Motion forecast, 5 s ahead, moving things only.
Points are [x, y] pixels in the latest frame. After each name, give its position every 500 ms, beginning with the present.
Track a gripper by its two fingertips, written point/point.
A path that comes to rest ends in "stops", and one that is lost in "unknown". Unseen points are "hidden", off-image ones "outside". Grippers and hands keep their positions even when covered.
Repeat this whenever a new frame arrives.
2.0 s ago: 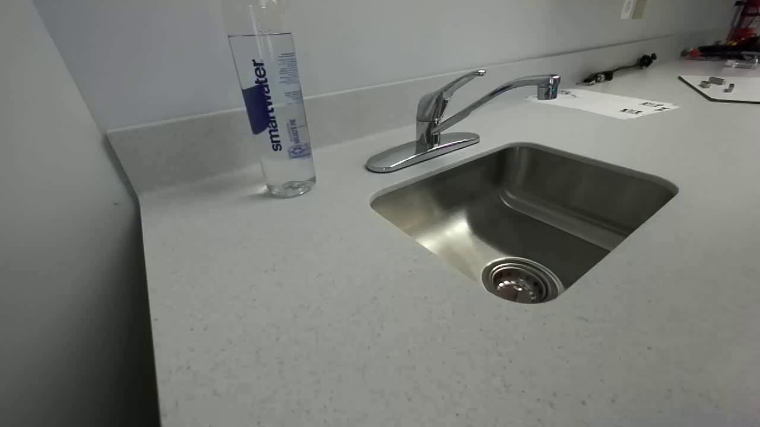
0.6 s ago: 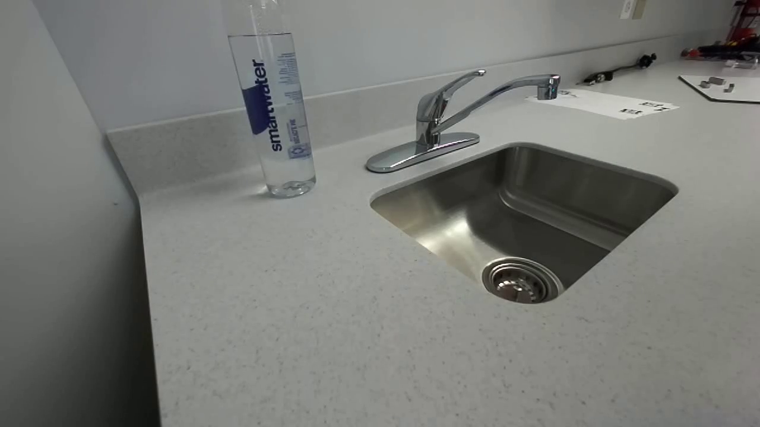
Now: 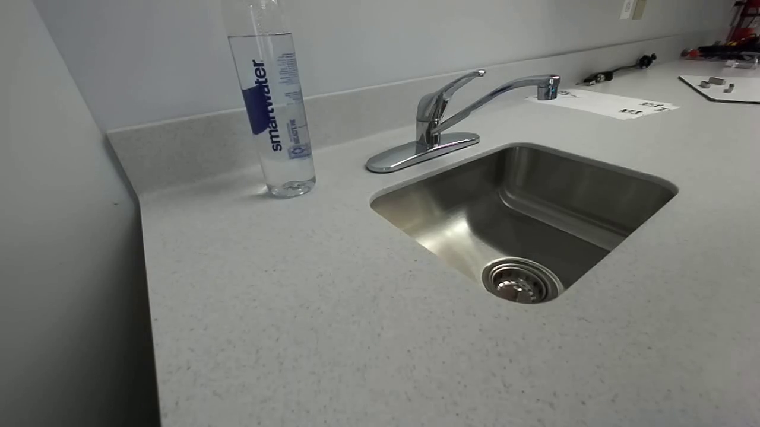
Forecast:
gripper: outside outside outside outside outside outside [738, 12]/[670, 17] [654, 49]/[592, 60] [607, 73]/[547, 87] [597, 80]/[538, 96] [593, 82]/[533, 97]

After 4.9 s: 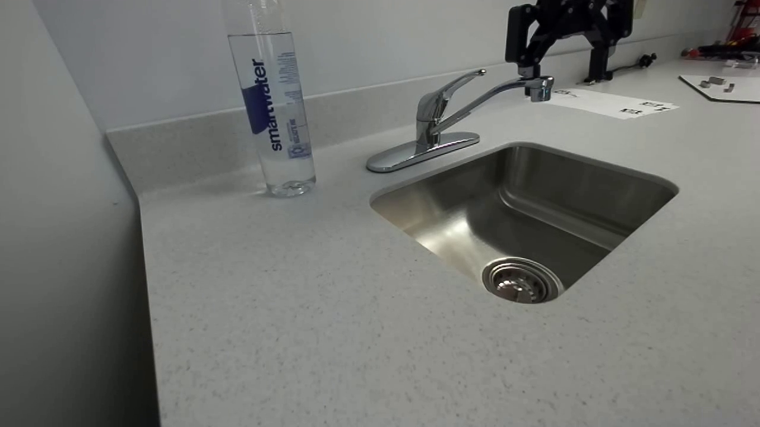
chrome faucet spout: [495, 94] [476, 98] [457, 102] [450, 103] [450, 103] [450, 103] [450, 103] [450, 103] [450, 103] [450, 103] [441, 106]
gripper: [594, 81]/[535, 97] [580, 88]/[516, 101] [568, 86]/[499, 95] [555, 81]/[481, 87] [538, 48]/[464, 46] [535, 50]/[461, 48] [531, 74]/[462, 75] [537, 75]/[470, 78] [546, 81]/[483, 94] [556, 90]/[491, 111] [526, 115]/[452, 129]

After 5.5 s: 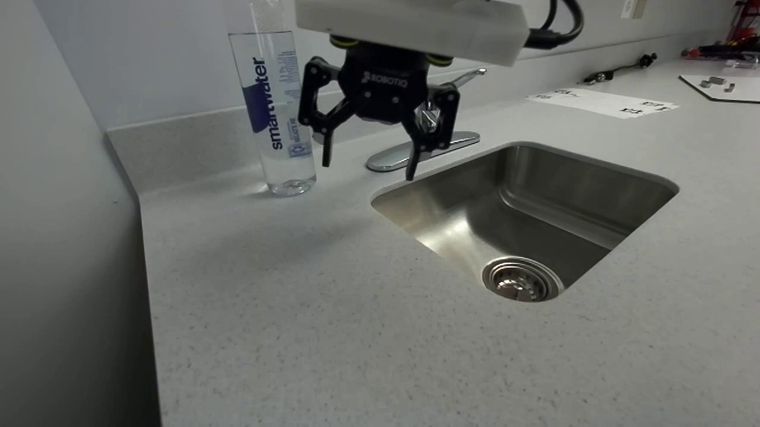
gripper: [404, 177]/[328, 165] [390, 177]/[317, 164] [406, 149]/[333, 140] [391, 140]/[319, 127] [370, 135]/[304, 119] [378, 139]/[311, 126] [378, 136]/[307, 124] [398, 86]/[323, 74] [425, 34]/[353, 18] [463, 18]/[396, 3] [497, 8]/outside

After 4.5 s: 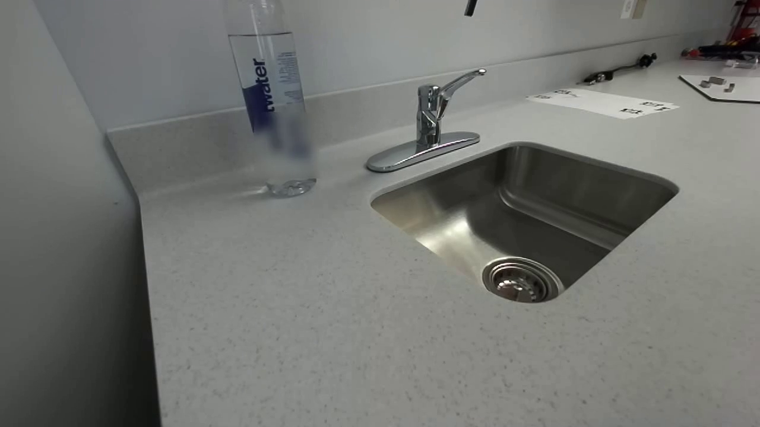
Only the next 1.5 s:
gripper: [466, 17]/[399, 1] [499, 8]/outside [515, 9]/outside [519, 7]/outside

